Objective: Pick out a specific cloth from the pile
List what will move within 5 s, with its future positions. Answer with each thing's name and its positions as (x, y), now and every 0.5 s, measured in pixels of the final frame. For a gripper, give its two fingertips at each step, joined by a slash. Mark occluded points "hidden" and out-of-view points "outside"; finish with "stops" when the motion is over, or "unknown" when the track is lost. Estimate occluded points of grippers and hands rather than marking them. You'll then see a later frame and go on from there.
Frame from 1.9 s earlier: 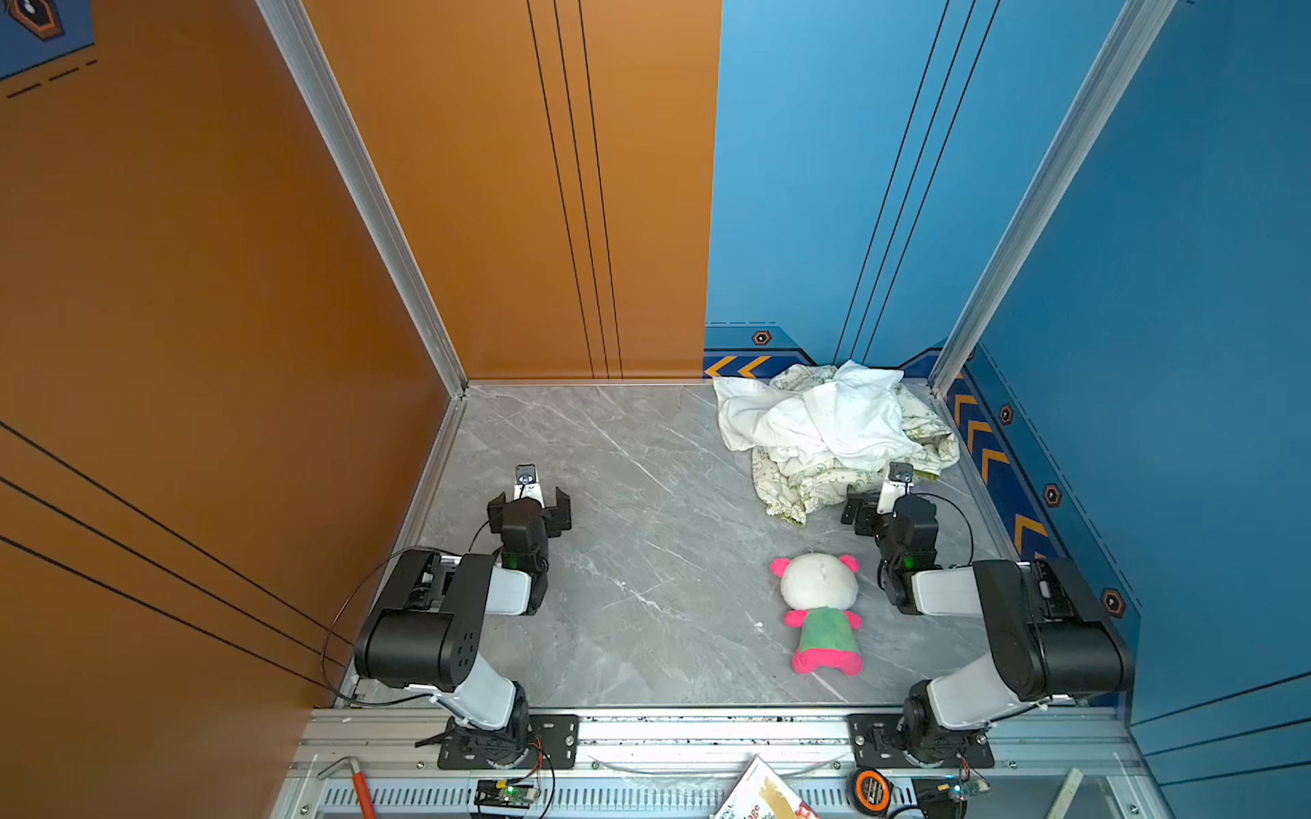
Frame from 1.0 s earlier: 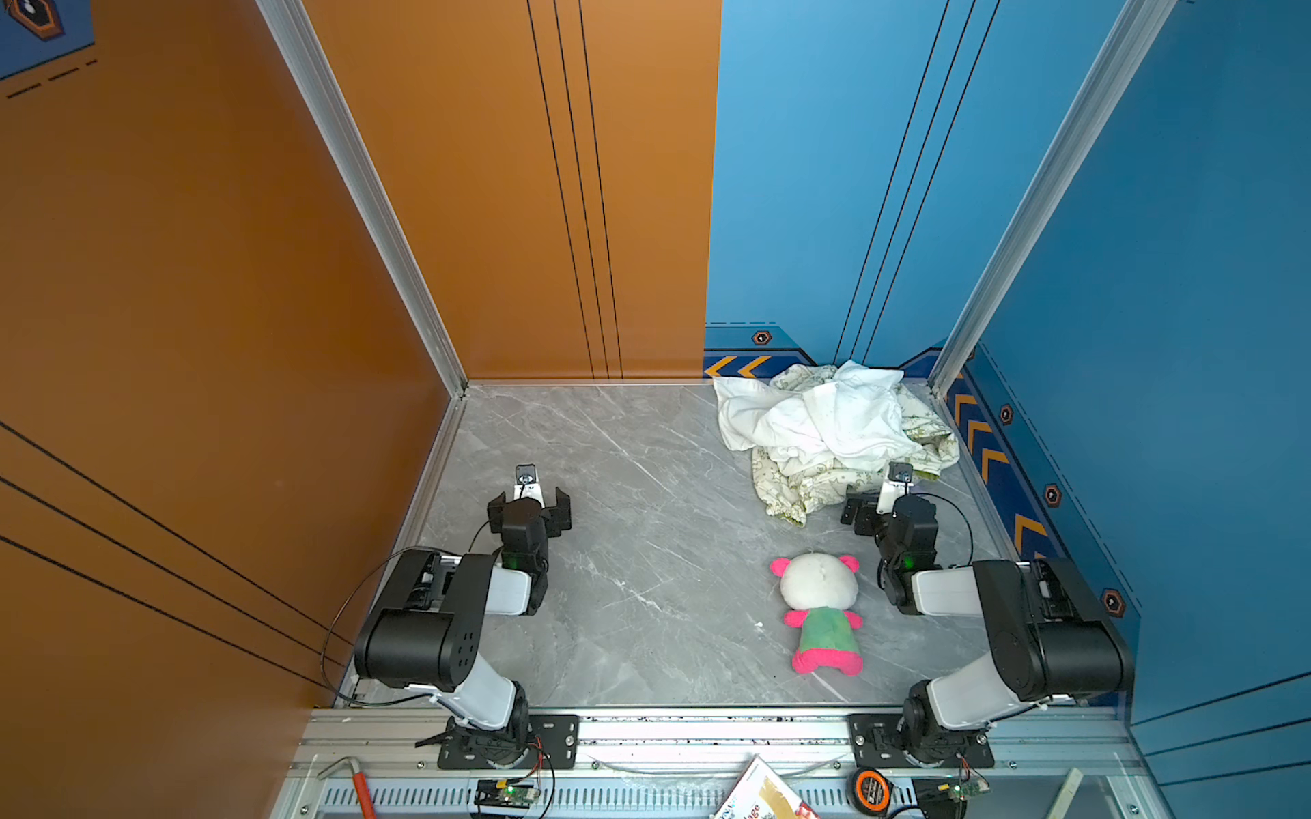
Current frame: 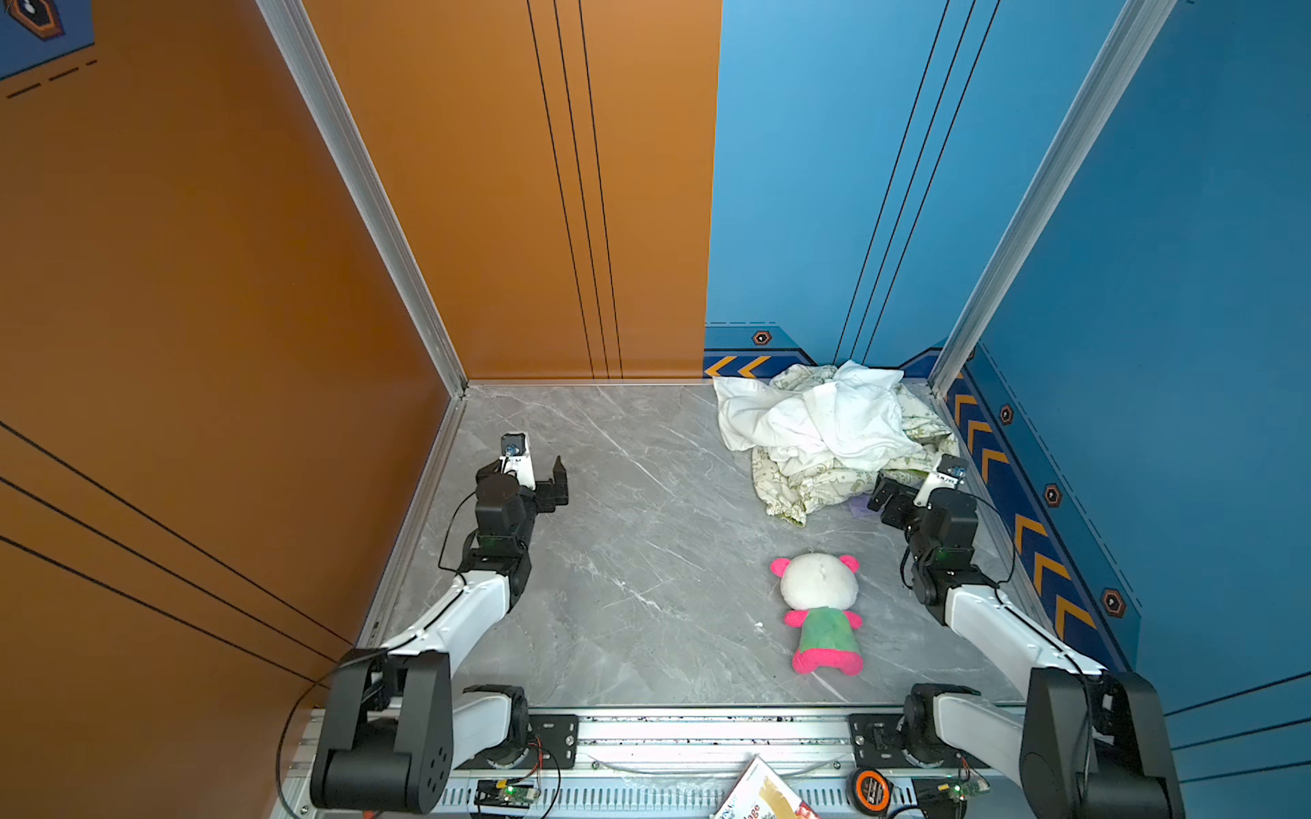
purple printed shirt: (877, 475) (877, 475) (877, 475) (881, 478) (878, 467) (877, 463) (877, 463) (875, 470) (884, 480) (887, 482) (904, 476)
white cloth: (823, 416) (823, 416) (823, 416) (823, 414) (813, 409) (803, 409) (801, 409) stops
cream green-patterned cloth: (846, 452) (846, 452) (846, 452) (848, 452) (853, 448) (838, 451) (836, 452) (830, 448) (808, 458) stops
left gripper: (500, 459)/(559, 455) (524, 463)/(588, 471) stops
right gripper: (879, 473)/(928, 483) (901, 495)/(926, 493) (894, 494)/(920, 492) (901, 483)/(924, 481) (921, 438)/(935, 434) (891, 421)/(901, 420) (877, 427)/(885, 427) (886, 407)/(894, 407) (836, 419)/(846, 419) (871, 433)/(880, 433) (922, 410)/(930, 410)

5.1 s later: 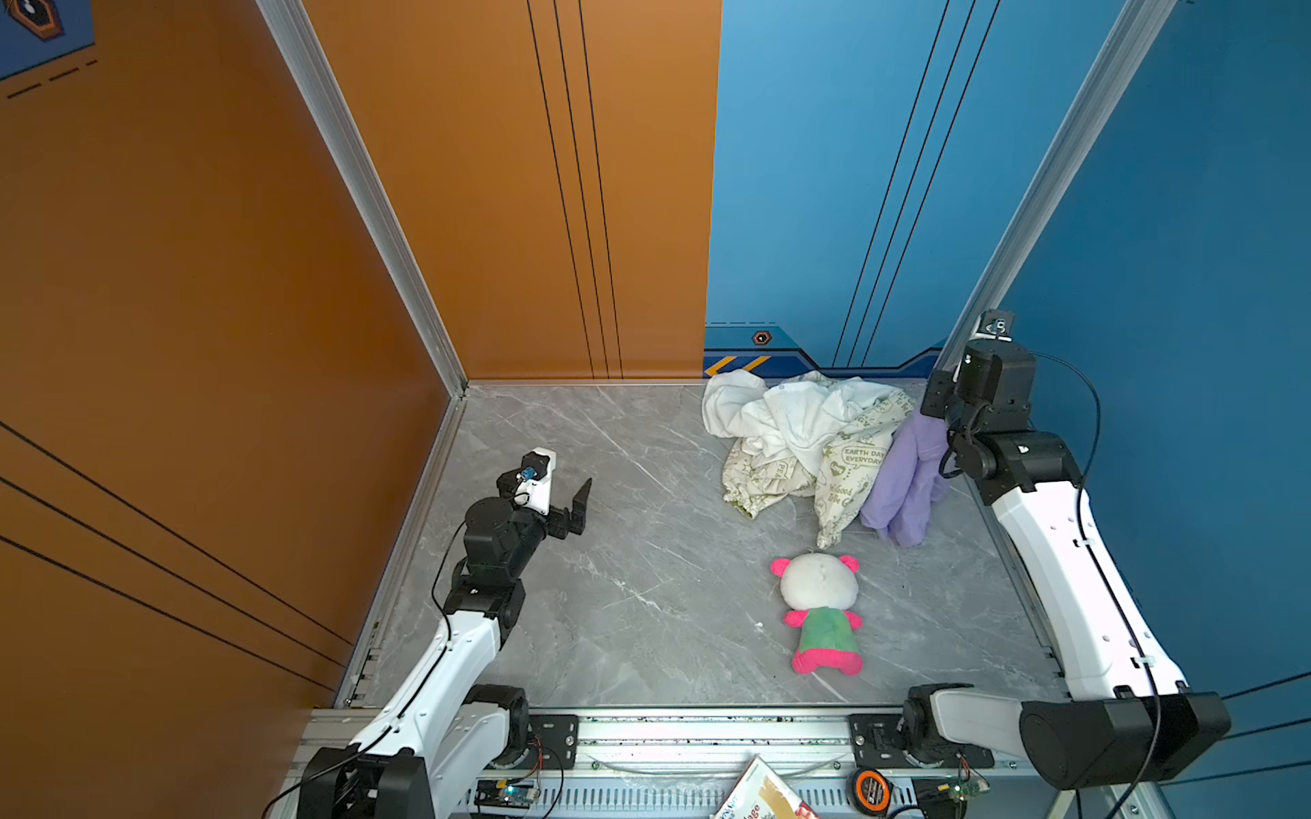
purple printed shirt: (907, 475) (921, 433) (815, 481) (785, 496) (785, 498) (785, 498) (785, 496) (793, 491) (815, 468) (756, 422) (665, 409)
right gripper: (928, 405)/(936, 405) (913, 333)/(921, 329) (745, 416)/(753, 419) (774, 422)/(781, 436) (829, 455)/(837, 474) (830, 468)/(837, 478) (833, 466)/(837, 473) (853, 453)/(858, 458) (860, 385)/(868, 384) (767, 309)/(774, 306) (660, 309)/(666, 310)

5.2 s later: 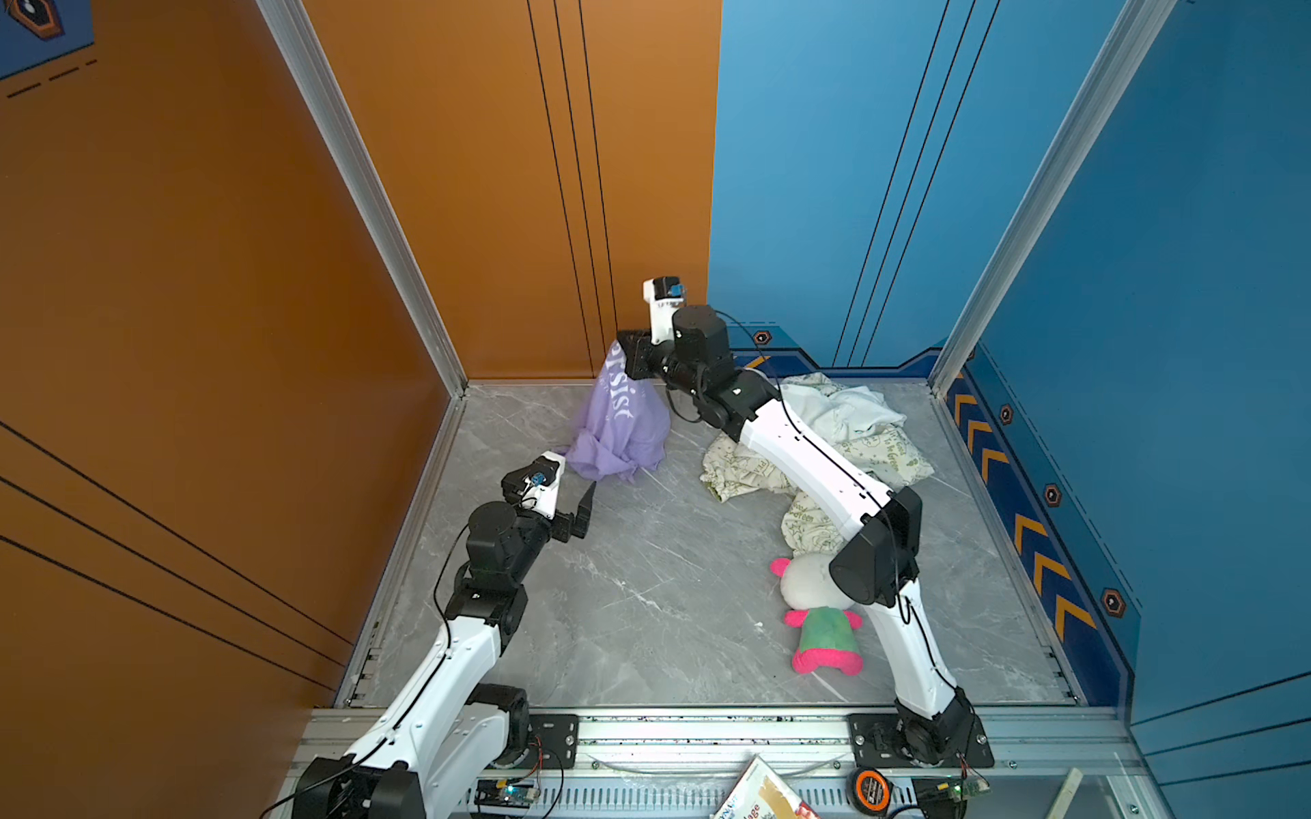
purple printed shirt: (621, 420) (615, 463) (619, 461) (619, 461) (606, 439) (585, 430) (587, 480) stops
left gripper: (535, 469)/(596, 481) (542, 459)/(599, 468) (563, 444)/(612, 448) (621, 433)/(653, 439) (599, 400)/(617, 406) (564, 387)/(570, 392) (554, 500)/(561, 507) (543, 512)/(553, 518) (526, 479)/(551, 485) (502, 475)/(548, 478) (494, 505)/(550, 502)
right gripper: (619, 340)/(625, 344) (640, 426)/(657, 452) (725, 426)/(748, 467) (784, 425)/(802, 472) (801, 419)/(816, 467) (806, 412)/(819, 461) (809, 415)/(821, 464) (809, 420)/(821, 467) (823, 425)/(832, 469) (853, 453)/(879, 482) (867, 487)/(916, 497)

